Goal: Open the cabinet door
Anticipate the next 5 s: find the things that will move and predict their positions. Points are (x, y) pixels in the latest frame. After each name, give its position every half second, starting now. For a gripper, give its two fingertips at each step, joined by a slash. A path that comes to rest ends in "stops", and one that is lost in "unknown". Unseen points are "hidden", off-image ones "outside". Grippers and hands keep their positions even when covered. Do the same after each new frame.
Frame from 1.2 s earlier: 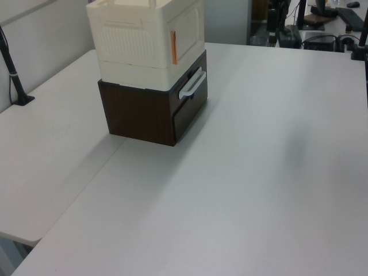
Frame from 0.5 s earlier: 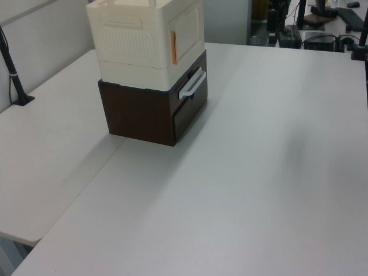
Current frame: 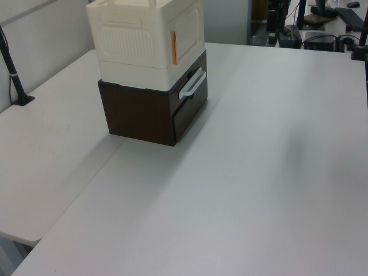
cream cabinet door with orange handle: (185, 33) (185, 33) (185, 33) (185, 33) (185, 33) (185, 33) (185, 33) (185, 33) (192, 34) (203, 34) (207, 34)
gripper: (280, 33)/(273, 44) (266, 35)/(259, 46) (227, 44)/(218, 55) (195, 38)/(182, 48) (183, 35)/(170, 46) (180, 37)/(168, 47) (175, 40)/(168, 47) (174, 41)/(171, 44) (192, 42)/(189, 45) (228, 19)/(216, 31) outside/(212, 8)

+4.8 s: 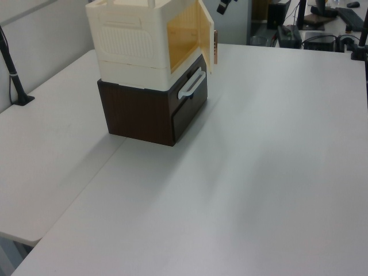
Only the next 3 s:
cream cabinet door with orange handle: (206, 34) (208, 33) (209, 33) (228, 29) (237, 24) (238, 20) (237, 18)
gripper: outside/(220, 12) (208, 3)/(195, 14) (203, 21)/(191, 32) (236, 19)/(228, 34) (247, 26)/(240, 41) (259, 37)/(251, 50) (268, 37)/(260, 50)

